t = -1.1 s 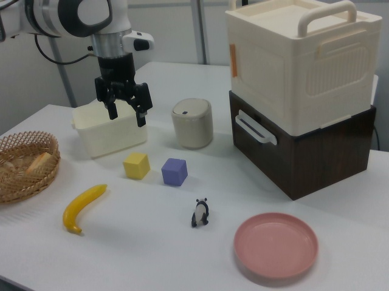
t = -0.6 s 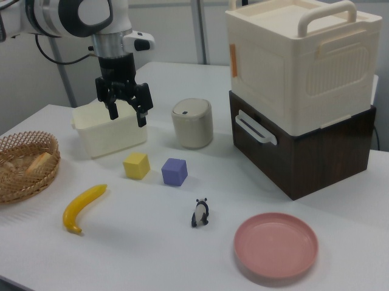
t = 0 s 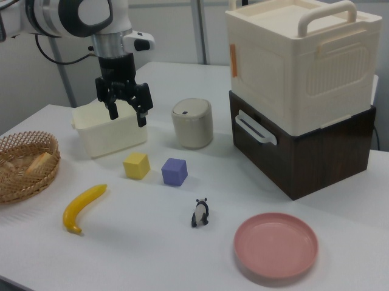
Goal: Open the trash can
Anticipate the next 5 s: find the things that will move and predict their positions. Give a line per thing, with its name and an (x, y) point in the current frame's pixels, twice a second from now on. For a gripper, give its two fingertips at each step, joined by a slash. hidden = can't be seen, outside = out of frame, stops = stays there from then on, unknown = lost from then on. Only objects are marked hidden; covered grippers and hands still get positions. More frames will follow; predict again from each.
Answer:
gripper: (142, 125)/(117, 118) (142, 125)/(117, 118) (142, 125)/(117, 118) (142, 125)/(117, 118) (143, 125)/(117, 118) (143, 125)/(118, 119) (143, 125)/(119, 120) (136, 126)/(130, 125) (139, 122)/(139, 122) (160, 104)/(160, 104) (181, 92)/(180, 92)

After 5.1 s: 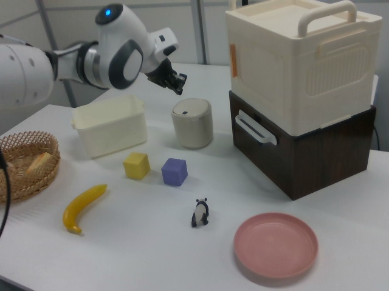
gripper: (181, 92)/(181, 92) (185, 97)/(185, 97) (187, 102)/(186, 102) (188, 107)/(188, 107) (187, 109)/(187, 109) (187, 108)/(187, 108) (182, 85)/(182, 85) (166, 93)/(166, 93) (146, 118)/(146, 118) (136, 119)/(133, 118) (147, 121)/(124, 117)

